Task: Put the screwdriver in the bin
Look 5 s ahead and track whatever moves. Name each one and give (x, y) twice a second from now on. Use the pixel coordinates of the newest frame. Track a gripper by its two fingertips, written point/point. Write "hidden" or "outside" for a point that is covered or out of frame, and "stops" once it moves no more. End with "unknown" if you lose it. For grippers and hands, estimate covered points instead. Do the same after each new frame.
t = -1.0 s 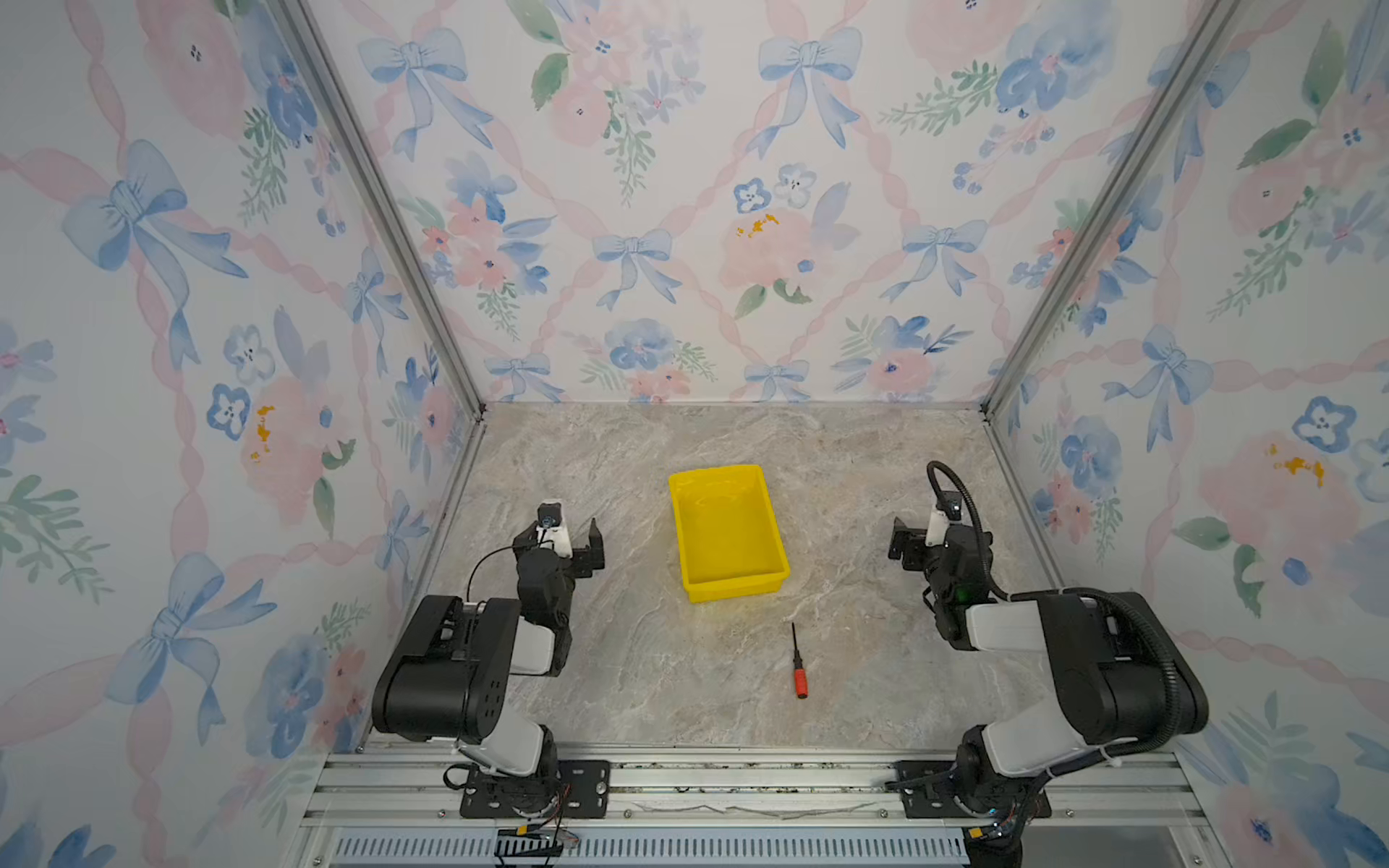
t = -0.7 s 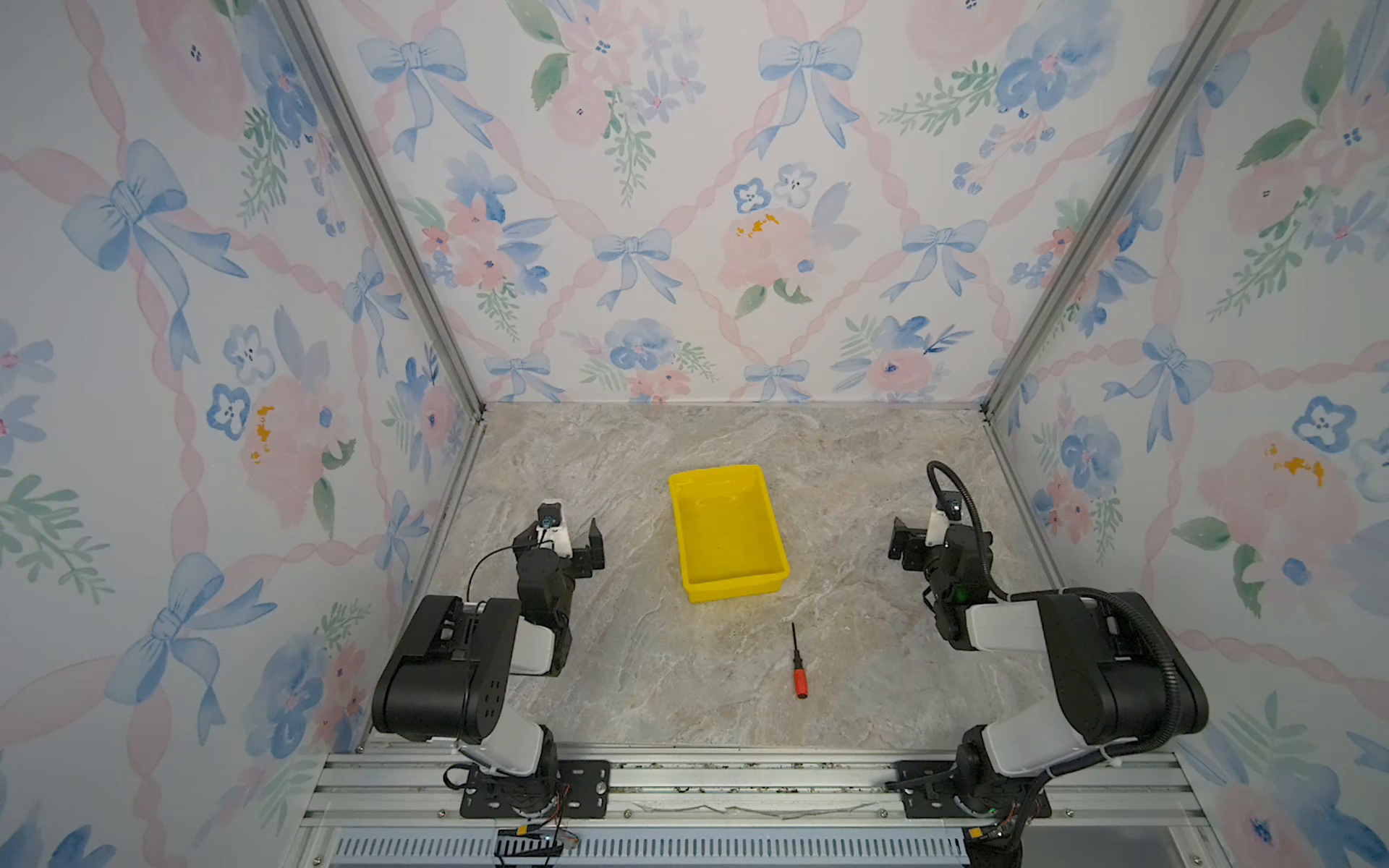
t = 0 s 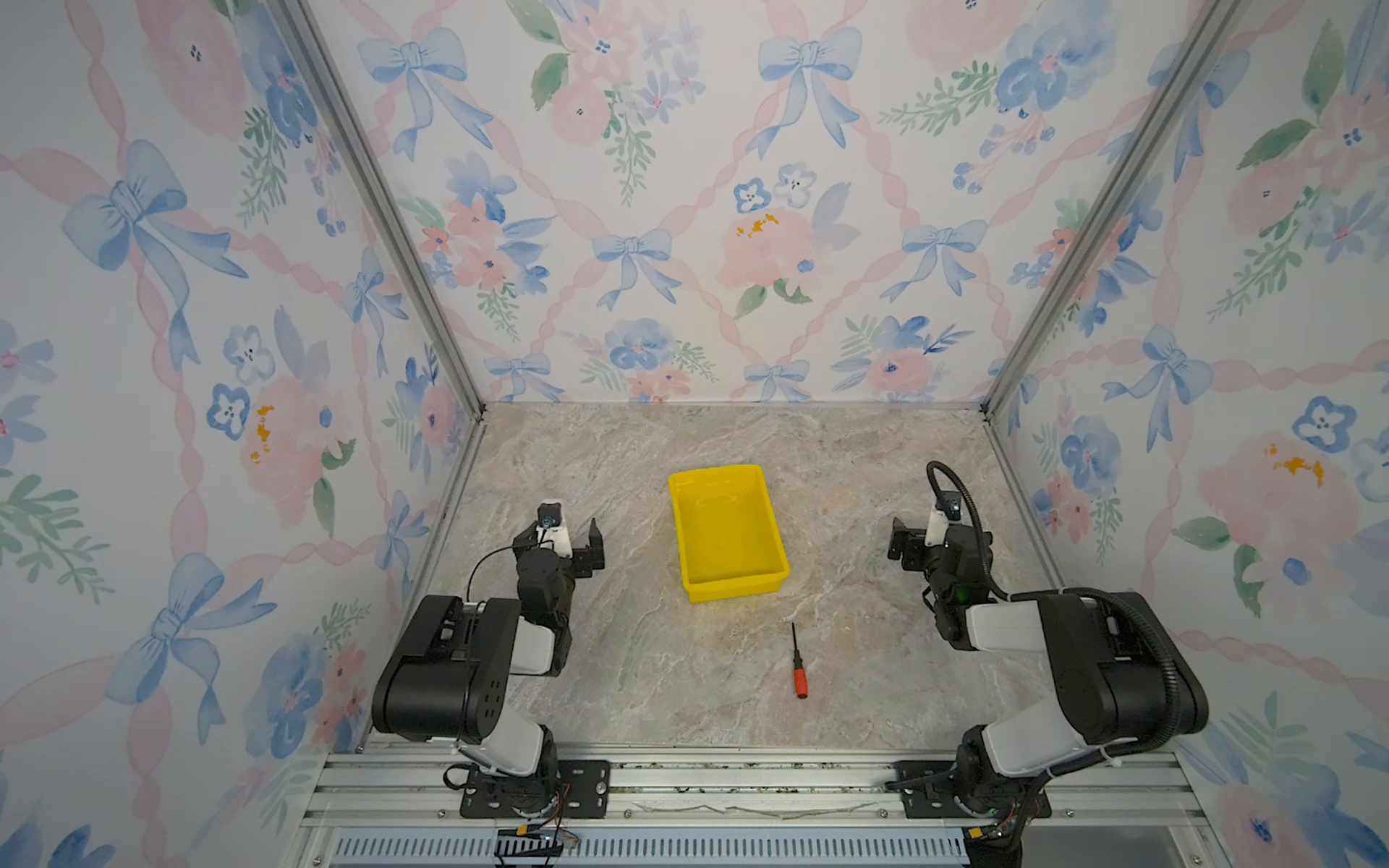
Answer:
left gripper: (534, 521)/(593, 516) (532, 521)/(593, 516) (523, 525)/(584, 521) (526, 527)/(587, 522) (539, 536)/(597, 533) (553, 542)/(609, 542) stops
right gripper: (896, 516)/(955, 519) (899, 519)/(957, 521) (916, 516)/(974, 521) (913, 516)/(971, 521) (875, 562)/(930, 563) (817, 621)/(863, 618) (789, 656)/(828, 652) (786, 669)/(821, 666) (795, 672)/(819, 670) (803, 675)/(824, 673) (817, 626)/(839, 624)

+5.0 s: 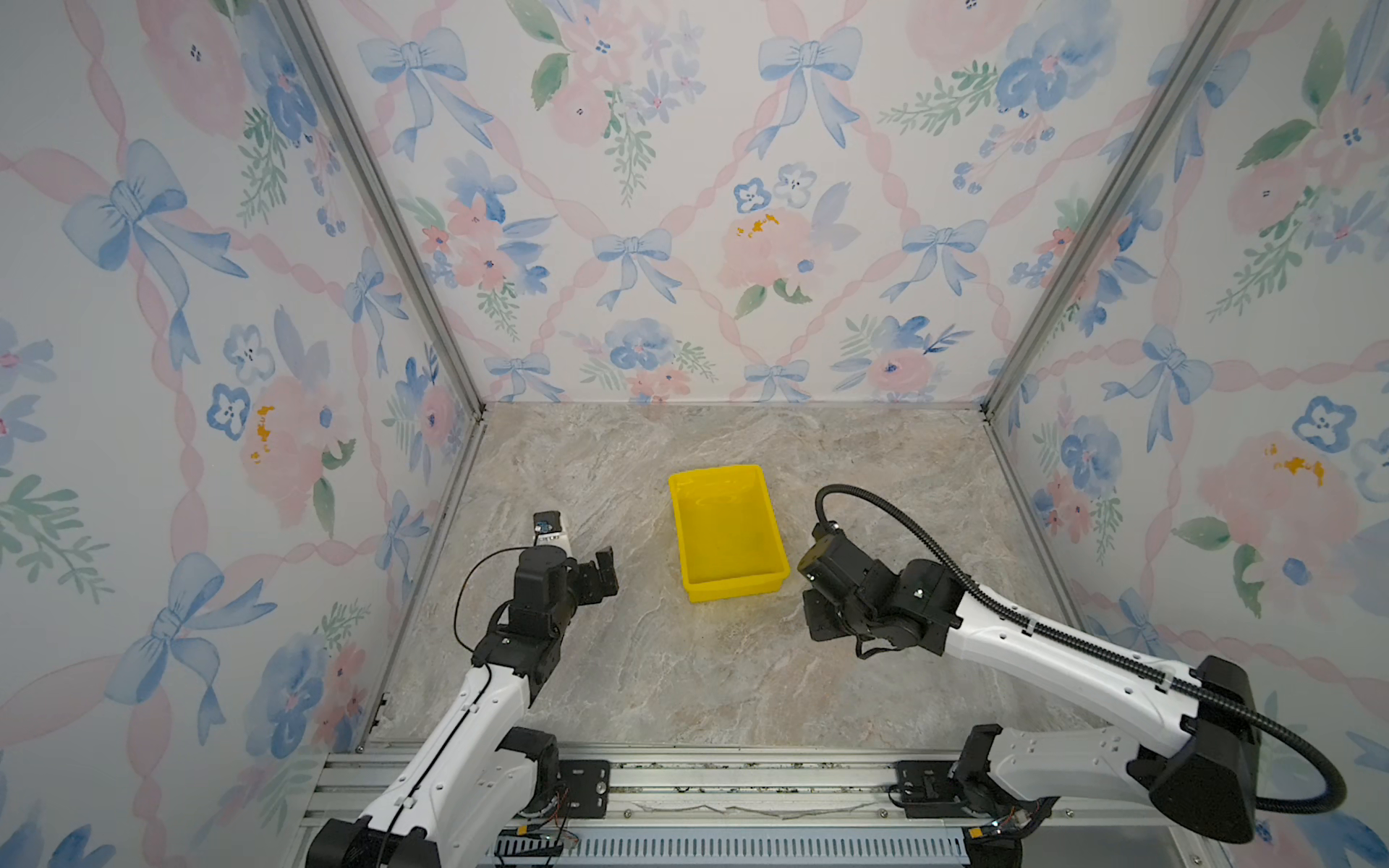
orange-handled screwdriver: hidden (779, 523) (743, 525) (726, 529) stops
left gripper: (558, 542)/(612, 545) (560, 542)/(614, 545) (600, 537)/(651, 544) (621, 540)/(671, 555) (623, 540)/(673, 556) (621, 540)/(671, 553) (586, 542)/(640, 545) (560, 555)/(619, 558) (536, 553)/(595, 551) (530, 545)/(588, 540) (530, 528)/(588, 522)
right gripper: (818, 623)/(840, 621) (770, 534)/(792, 532) (734, 533)/(756, 531) (717, 538)/(739, 536) (716, 544)/(740, 542) (716, 540)/(751, 538) (781, 538)/(820, 534) (935, 575)/(987, 581) (918, 582)/(977, 584) (901, 530)/(959, 532) (897, 515)/(956, 518)

